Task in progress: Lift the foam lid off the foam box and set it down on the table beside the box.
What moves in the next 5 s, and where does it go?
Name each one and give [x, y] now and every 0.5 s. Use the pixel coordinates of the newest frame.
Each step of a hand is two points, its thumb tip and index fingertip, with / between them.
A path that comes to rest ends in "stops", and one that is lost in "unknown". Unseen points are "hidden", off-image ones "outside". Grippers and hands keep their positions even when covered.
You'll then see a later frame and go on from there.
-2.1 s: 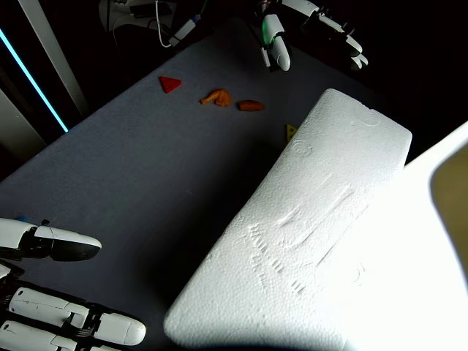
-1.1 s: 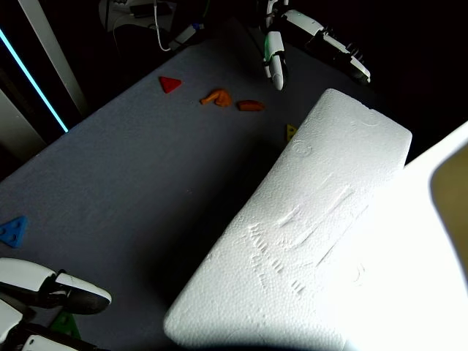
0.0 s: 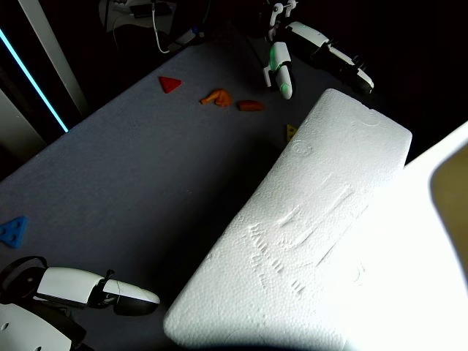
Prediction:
left robot hand: [159, 301]/[179, 350] [162, 290]/[186, 350] [165, 290]/[192, 350] [166, 293]/[194, 350] [166, 295]/[196, 350] [168, 294]/[200, 350] [171, 289]/[206, 350] [172, 286]/[208, 350] [171, 279]/[205, 350] [170, 283]/[203, 350] [170, 289]/[202, 350]
right robot hand: [287, 98]/[371, 91] [287, 105]/[371, 98] [291, 105]/[375, 98] [291, 108]/[375, 101] [293, 115]/[373, 105] [294, 125]/[369, 110] [297, 128]/[370, 114] [294, 130]/[368, 116] [289, 124]/[366, 112] [290, 127]/[367, 113] [292, 130]/[368, 114]

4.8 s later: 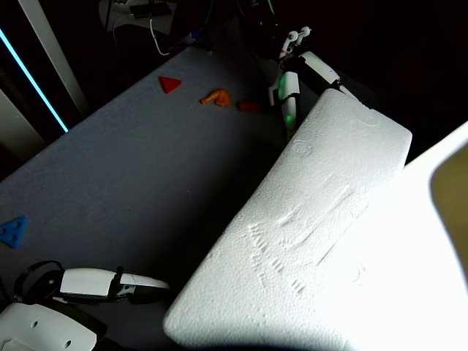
white foam lid: [298, 247] [298, 247] [298, 246] [298, 245] [300, 240] [302, 228] [297, 209] [279, 197] [260, 185] [237, 173] [210, 160]
left robot hand: [169, 288]/[201, 350] [173, 290]/[203, 350] [176, 292]/[205, 350] [179, 293]/[205, 350] [178, 289]/[198, 350] [175, 279]/[186, 350] [162, 261]/[172, 345] [136, 245]/[163, 329] [111, 229]/[154, 313] [88, 214]/[136, 292] [66, 199]/[113, 267]
right robot hand: [291, 129]/[368, 114] [293, 130]/[368, 115] [294, 130]/[368, 116] [296, 129]/[369, 113] [298, 119]/[373, 99] [301, 108]/[378, 81] [299, 95]/[378, 63] [286, 86]/[364, 52] [272, 76]/[351, 41] [257, 64]/[334, 35] [241, 52]/[317, 31]

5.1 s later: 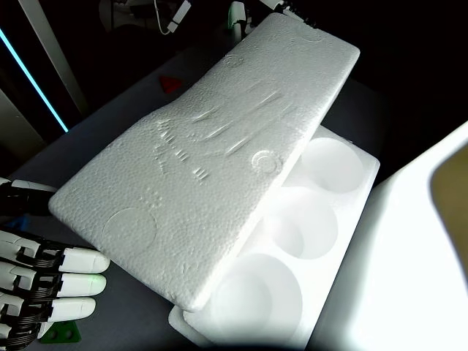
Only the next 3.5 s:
white foam lid: [205, 158] [191, 167] [177, 176] [170, 176] [168, 183] [174, 194] stops
left robot hand: [62, 196]/[109, 262] [56, 204]/[99, 261] [50, 212]/[90, 261] [48, 210]/[87, 260] [50, 212]/[89, 264] [52, 206]/[90, 267] [50, 205]/[93, 258] [73, 198]/[123, 247]
right robot hand: [238, 50]/[313, 31] [224, 58]/[297, 49] [209, 67]/[280, 67] [202, 70]/[272, 75] [201, 78]/[267, 89] [202, 75]/[266, 93] [219, 62]/[286, 72] [234, 63]/[310, 66]

